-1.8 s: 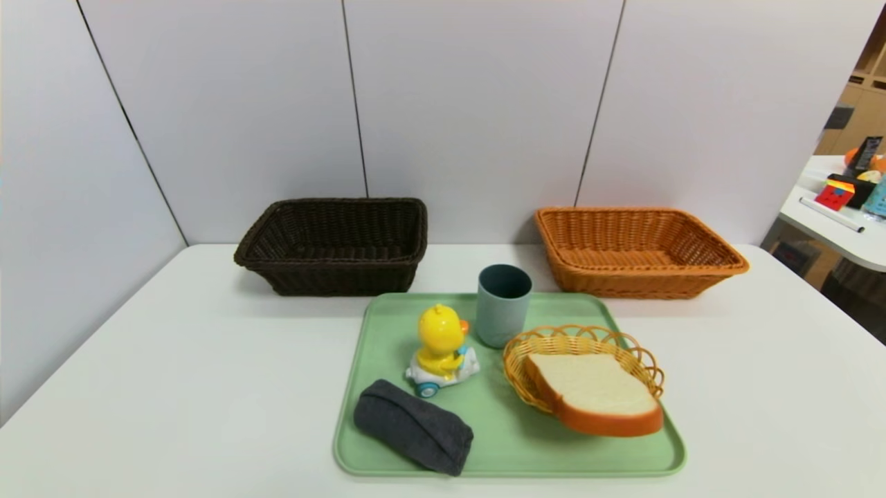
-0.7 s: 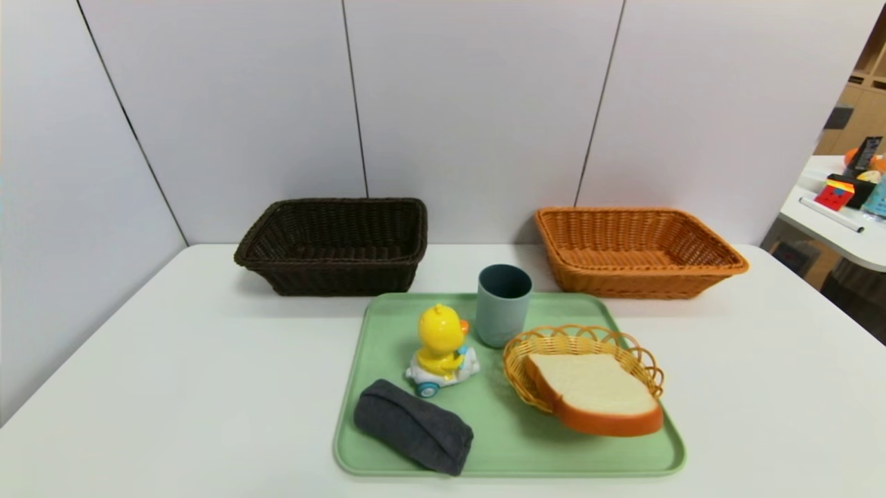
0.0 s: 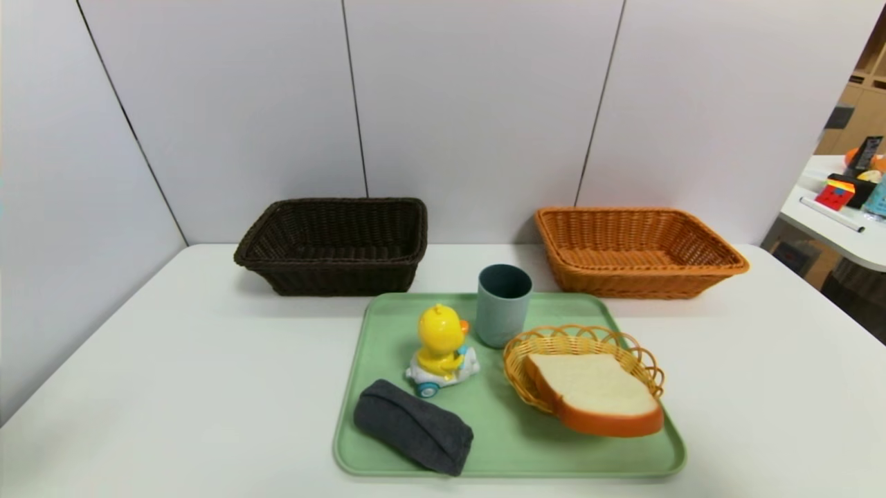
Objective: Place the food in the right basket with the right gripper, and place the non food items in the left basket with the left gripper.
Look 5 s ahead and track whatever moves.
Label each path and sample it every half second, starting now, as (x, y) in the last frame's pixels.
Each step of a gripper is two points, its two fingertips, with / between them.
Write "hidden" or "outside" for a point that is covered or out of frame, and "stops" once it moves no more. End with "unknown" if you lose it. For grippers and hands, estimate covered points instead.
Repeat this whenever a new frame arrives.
robot's left gripper: outside (87, 162)/(182, 168) (156, 217)/(244, 223) (171, 236)/(256, 244) (183, 250)/(267, 260) (185, 266)/(268, 275) (189, 280)/(271, 288) stops
robot's right gripper: outside (856, 203)/outside (756, 270)/(826, 389) (702, 344)/(768, 466) (673, 347)/(723, 465) (659, 356)/(688, 467) (641, 348)/(653, 446) (616, 351)/(631, 443) (609, 350)/(625, 440) (614, 373)/(621, 416) (616, 387)/(617, 395)

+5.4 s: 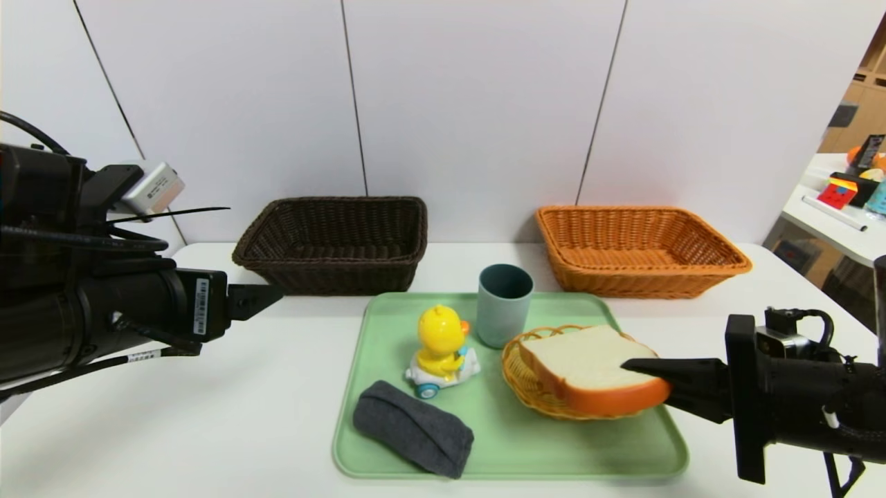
slice of bread: (594, 369) (638, 280) (666, 165) (645, 202) (637, 237) (637, 237) (643, 243) (647, 248) (649, 253) stops
robot's right gripper: (624, 372)/(625, 380) (674, 294)/(674, 303) (694, 168)/(694, 175) (662, 193)/(664, 199) (651, 228)/(653, 233) (650, 229)/(652, 234) (650, 224)/(654, 238) (646, 205)/(657, 246) (651, 179)/(663, 234) (680, 144)/(698, 219) (666, 148)/(710, 247)

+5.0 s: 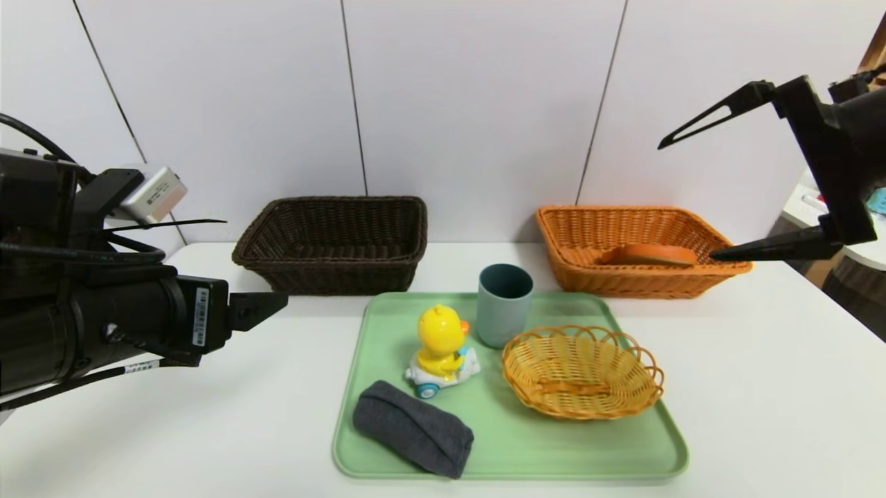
robot's left gripper: (200, 292)/(281, 302) (201, 304)/(282, 318) (204, 311)/(286, 330) (204, 315)/(286, 335) (205, 319)/(286, 339) (208, 320)/(288, 339) (211, 318)/(292, 338) (211, 321)/(292, 342) (216, 322)/(296, 343) stops
robot's right gripper: (666, 148)/(710, 247) (646, 226)/(729, 270) (585, 332)/(656, 311) (493, 340)/(559, 304) (469, 345)/(535, 309) (498, 341)/(562, 312) (511, 320)/(572, 298) (510, 311)/(567, 290) (499, 319)/(554, 298) (483, 311)/(538, 290) (475, 313)/(529, 291)

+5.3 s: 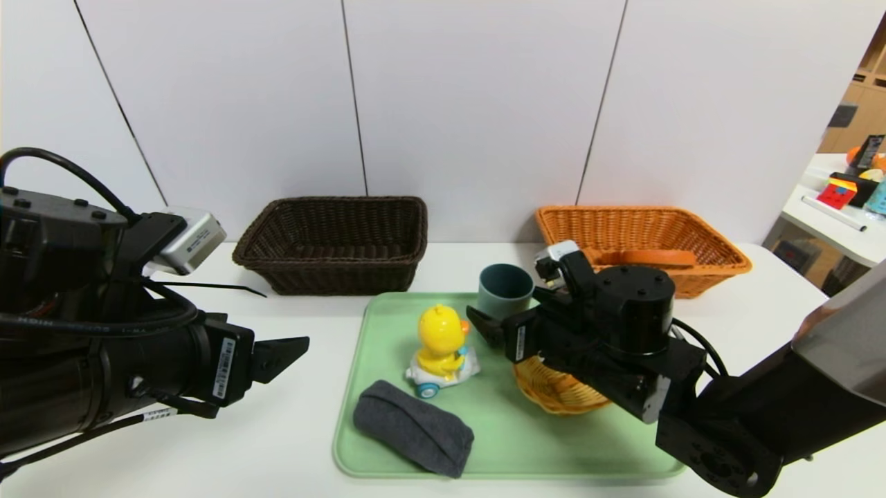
blue-grey cup: (504, 306) (504, 306) (504, 306) (503, 305) (502, 304) (502, 291) (508, 230) (489, 175) (419, 133) (388, 199) (386, 211)
robot's left gripper: (222, 325)/(301, 346) (222, 325)/(301, 346) (222, 325)/(301, 347) (223, 326)/(301, 347) (223, 326)/(302, 347) (223, 326)/(301, 347) (223, 324)/(301, 345) (220, 312)/(301, 331) (216, 305)/(298, 323) (214, 308)/(296, 325) (213, 312)/(295, 330)
robot's right gripper: (472, 312)/(526, 291) (470, 313)/(524, 292) (469, 310)/(523, 290) (468, 308)/(521, 289) (477, 303)/(512, 290) (478, 300)/(513, 288) (491, 261)/(529, 250) (465, 135)/(508, 133) (389, 129)/(431, 127) (364, 196)/(401, 190) (364, 208)/(399, 201)

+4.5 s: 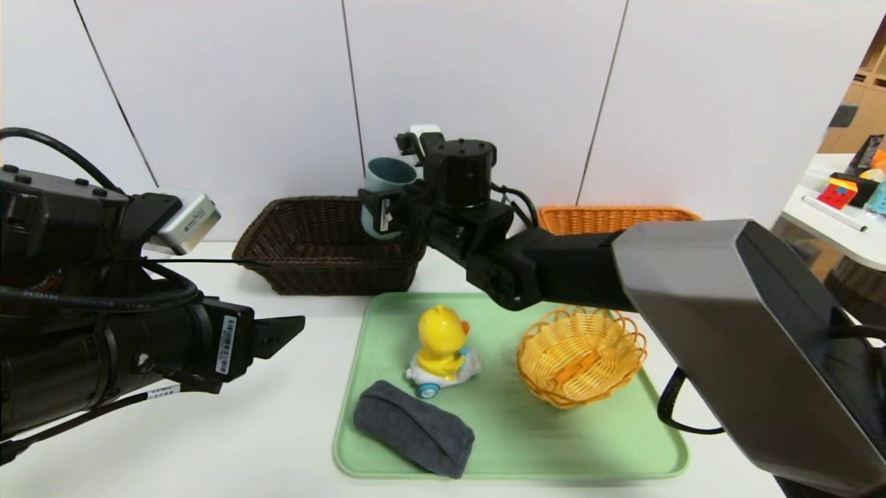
blue-grey cup: (388, 198) (386, 211) (388, 220) (388, 223) (341, 239) (320, 246) stops
robot's left gripper: (215, 308)/(296, 325) (213, 312)/(295, 330) (213, 312)/(295, 330) (213, 314)/(295, 332) (213, 314)/(295, 332) (214, 307)/(295, 325) (196, 289)/(280, 315) (226, 291)/(300, 325) (301, 299)/(359, 346) (359, 325)/(403, 381) (385, 324)/(427, 374)
robot's right gripper: (365, 194)/(401, 188) (364, 207)/(399, 200) (365, 216)/(400, 209) (365, 219)/(399, 212) (359, 223)/(405, 213) (358, 188)/(413, 180) (397, 90)/(466, 88) (461, 13)/(535, 21) (557, 69)/(631, 66) (642, 109)/(721, 105) (686, 86)/(769, 89)

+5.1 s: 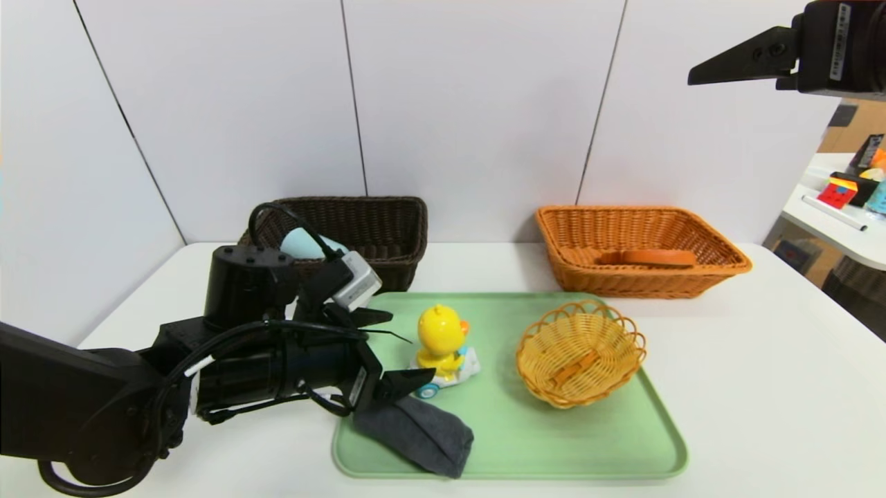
yellow toy duck: (442, 351) (442, 351) (442, 351) (442, 351) (442, 351) (442, 351) (441, 351) (437, 350) (433, 342) (430, 316) (427, 290)
robot's left gripper: (390, 324)/(431, 374) (410, 335)/(450, 386) (421, 333)/(460, 383) (423, 336)/(461, 384) (423, 339)/(461, 386) (423, 340)/(461, 388) (425, 342)/(460, 386) (433, 352)/(450, 372) (433, 351)/(450, 371) (437, 326)/(454, 344) (434, 304)/(454, 322)
robot's right gripper: (694, 84)/(777, 88) (714, 86)/(797, 92) (725, 91)/(808, 97) (725, 97)/(808, 103) (723, 99)/(805, 104) (724, 102)/(806, 107) (720, 106)/(802, 110) (718, 108)/(800, 112) (717, 117)/(798, 120) (713, 123)/(795, 126) (711, 131)/(792, 136)

